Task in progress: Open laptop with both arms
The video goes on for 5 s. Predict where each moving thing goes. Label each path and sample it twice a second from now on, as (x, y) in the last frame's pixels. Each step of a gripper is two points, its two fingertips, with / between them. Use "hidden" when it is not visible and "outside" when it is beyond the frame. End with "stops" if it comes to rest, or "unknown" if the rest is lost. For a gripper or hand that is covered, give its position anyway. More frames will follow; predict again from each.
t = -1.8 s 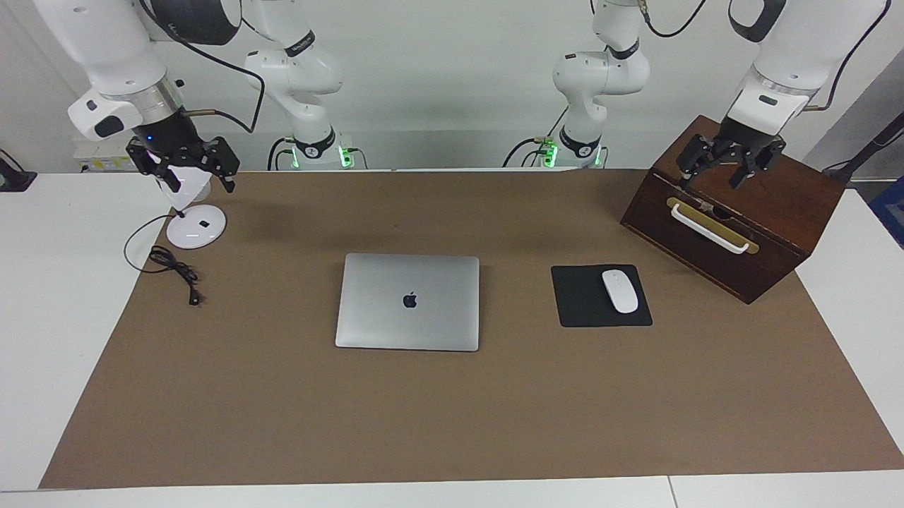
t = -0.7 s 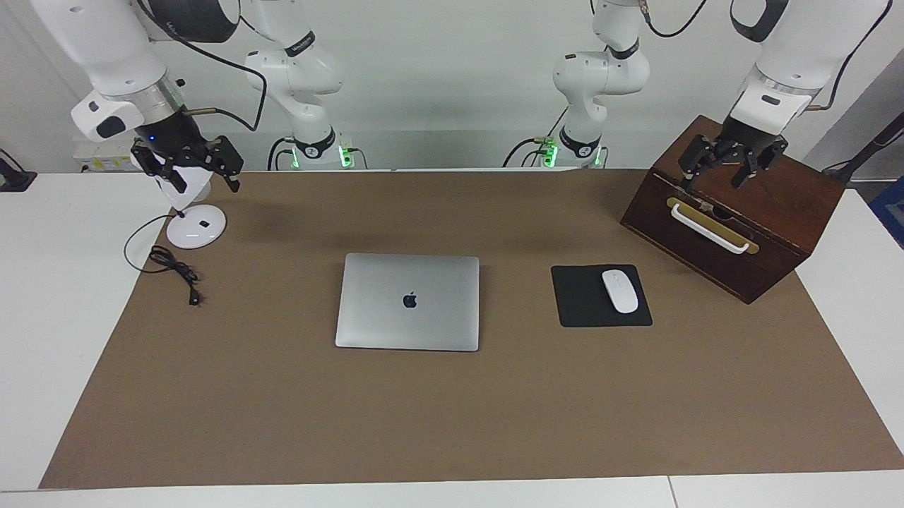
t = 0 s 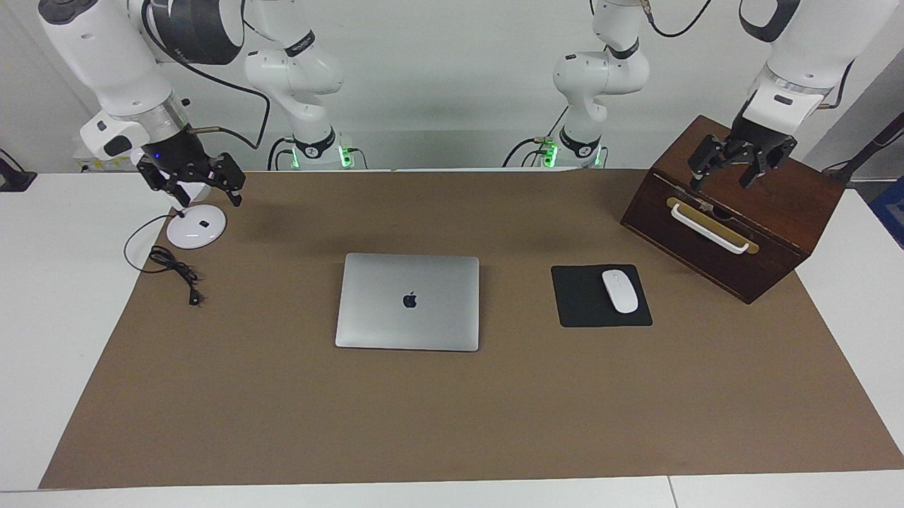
robot's left gripper: (697, 186)/(742, 183) (697, 186)/(743, 183) (700, 188)/(737, 186) (711, 196)/(711, 196) (694, 205)/(695, 205) (631, 223)/(632, 223) (560, 234)/(560, 234) (511, 244)/(512, 244) (496, 255)/(497, 255) (489, 260)/(489, 260) (486, 267)/(486, 267)
robot's right gripper: (188, 203)/(236, 203) (190, 208)/(238, 208) (221, 214)/(260, 219) (303, 222)/(327, 234) (355, 224)/(374, 238) (376, 227)/(394, 241) (378, 234)/(396, 247) (382, 244)/(400, 258) (383, 247)/(401, 261) (385, 247)/(402, 261) (392, 244)/(410, 259)

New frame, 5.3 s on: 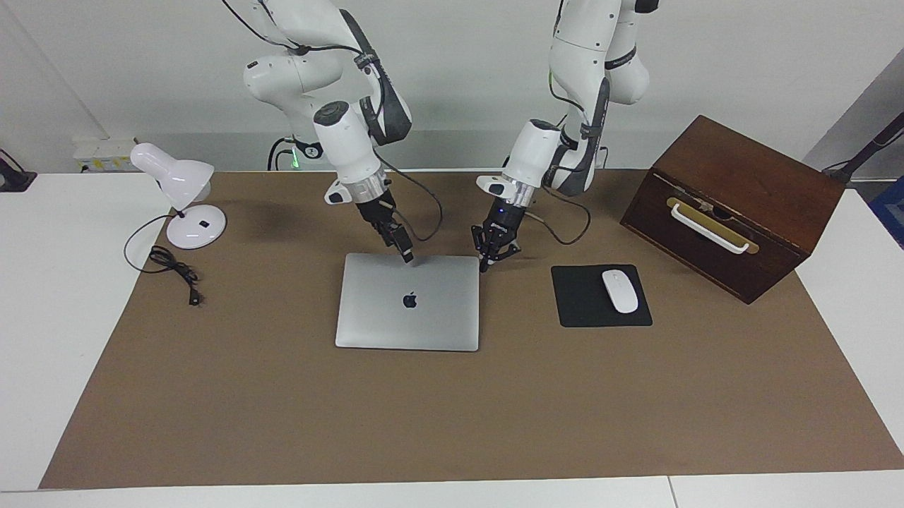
robot's right gripper: (391, 245)/(408, 260) (390, 249)/(408, 264) (387, 258)/(404, 273) (387, 262)/(405, 276) (389, 266)/(407, 280) (393, 274)/(412, 285) (391, 291)/(413, 300) (381, 307)/(407, 314) (376, 315)/(402, 322) (387, 297)/(416, 308) (375, 274)/(405, 285)

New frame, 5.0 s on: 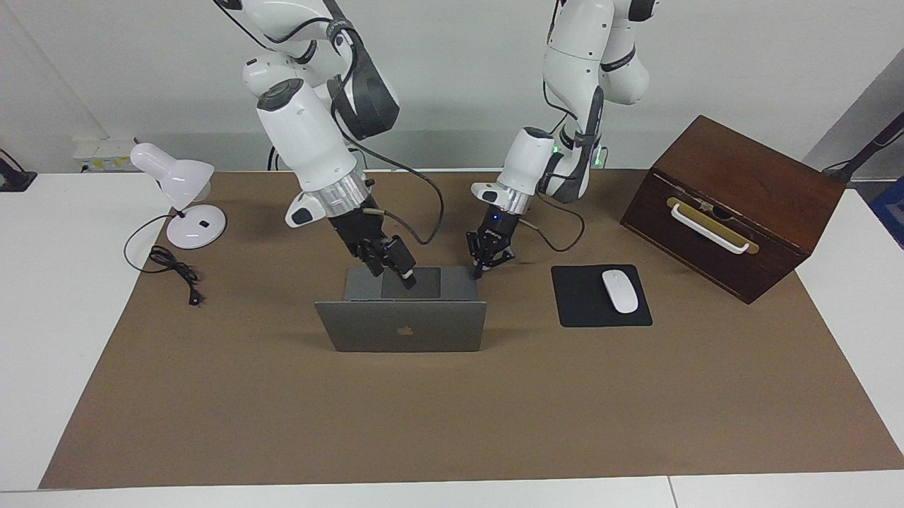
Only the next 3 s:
robot's left gripper: (477, 278)/(477, 279) (485, 275)/(485, 276) (519, 255)/(519, 255) (578, 207)/(582, 208) (611, 183)/(645, 190) (656, 170)/(706, 175) (682, 174)/(731, 175)
robot's right gripper: (380, 275)/(410, 286) (304, 269)/(344, 277) (192, 215)/(244, 218) (161, 185)/(215, 189) (146, 187)/(199, 194) (151, 189)/(204, 194) (159, 198)/(211, 201)

